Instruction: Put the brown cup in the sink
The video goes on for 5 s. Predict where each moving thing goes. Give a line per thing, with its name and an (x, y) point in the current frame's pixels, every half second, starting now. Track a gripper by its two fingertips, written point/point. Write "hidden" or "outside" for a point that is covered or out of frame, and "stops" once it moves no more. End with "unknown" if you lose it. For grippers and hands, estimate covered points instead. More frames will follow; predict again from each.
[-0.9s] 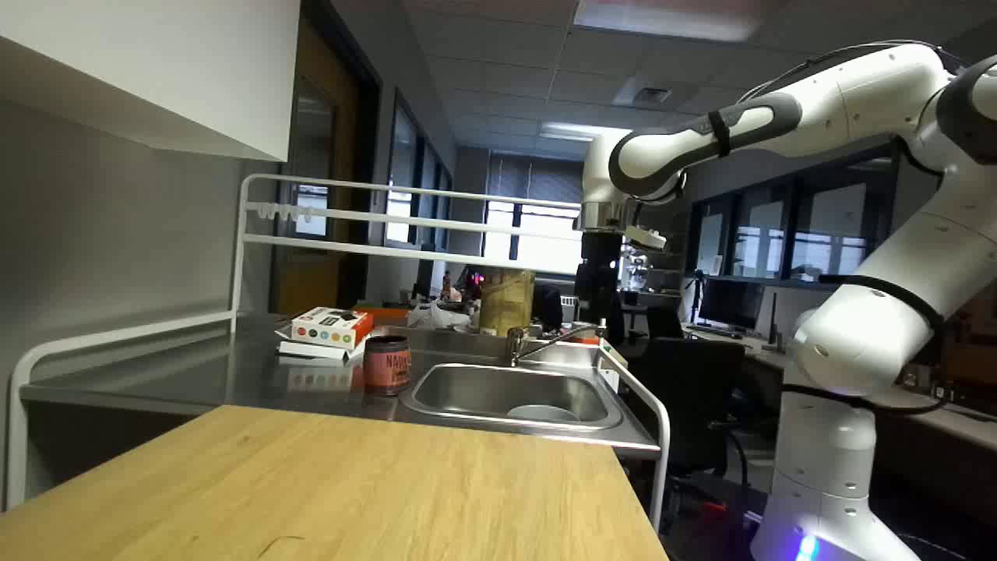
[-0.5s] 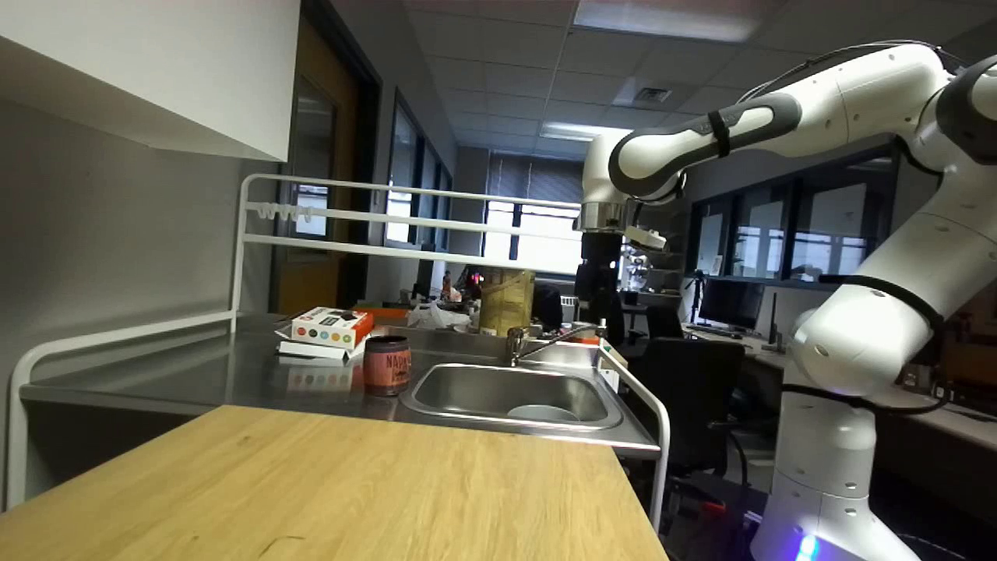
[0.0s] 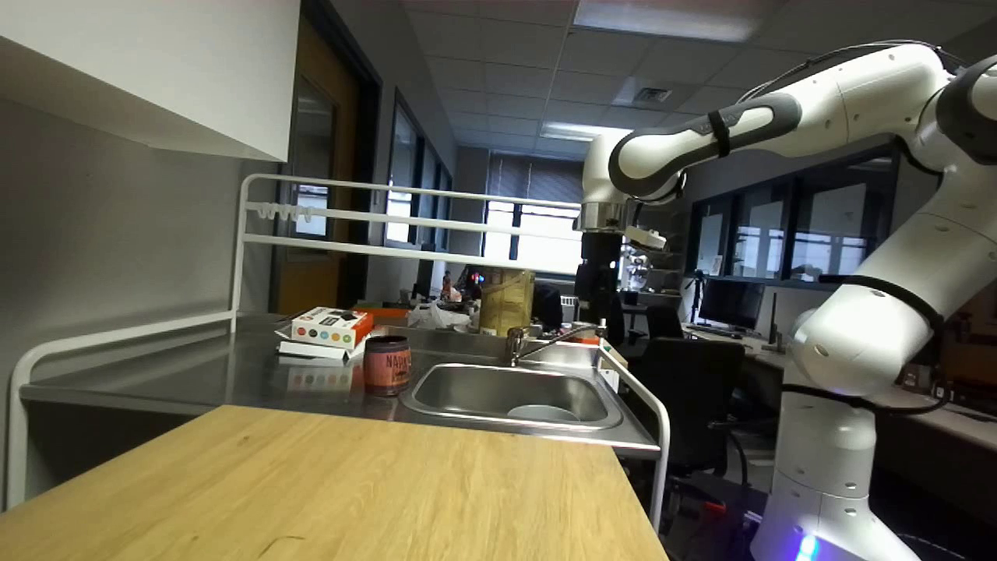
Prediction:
brown cup: (386, 366) (386, 366) (386, 366) (386, 366) (386, 366) (386, 366) (386, 366) (385, 364) (399, 355) (418, 346) (431, 351)
gripper: (603, 317)/(585, 320) (586, 312)/(566, 315) (532, 297)/(507, 298) (486, 288)/(455, 287) (456, 310)/(422, 310) (431, 336)/(394, 340) (417, 353)/(399, 356) (409, 345)/(406, 346) (416, 344)/(413, 345) (439, 331)/(436, 332) (453, 340)/(450, 340)

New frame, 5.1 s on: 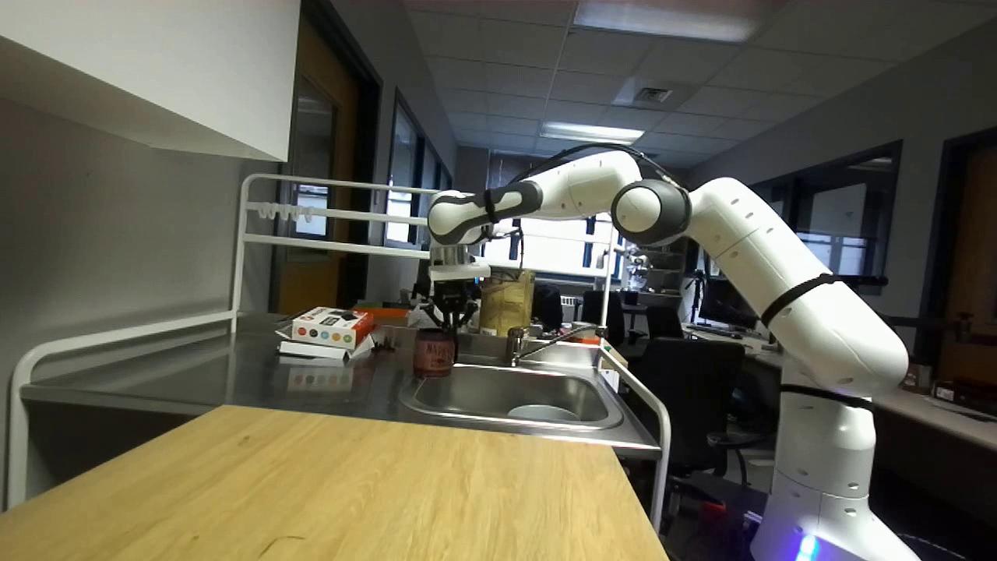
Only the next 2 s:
brown cup: (435, 354) (458, 363) (485, 403) (482, 420) (481, 422)
gripper: (455, 341)/(452, 341) (478, 350)/(474, 350) (509, 395)/(506, 395) (499, 412)/(496, 412) (504, 413)/(489, 413)

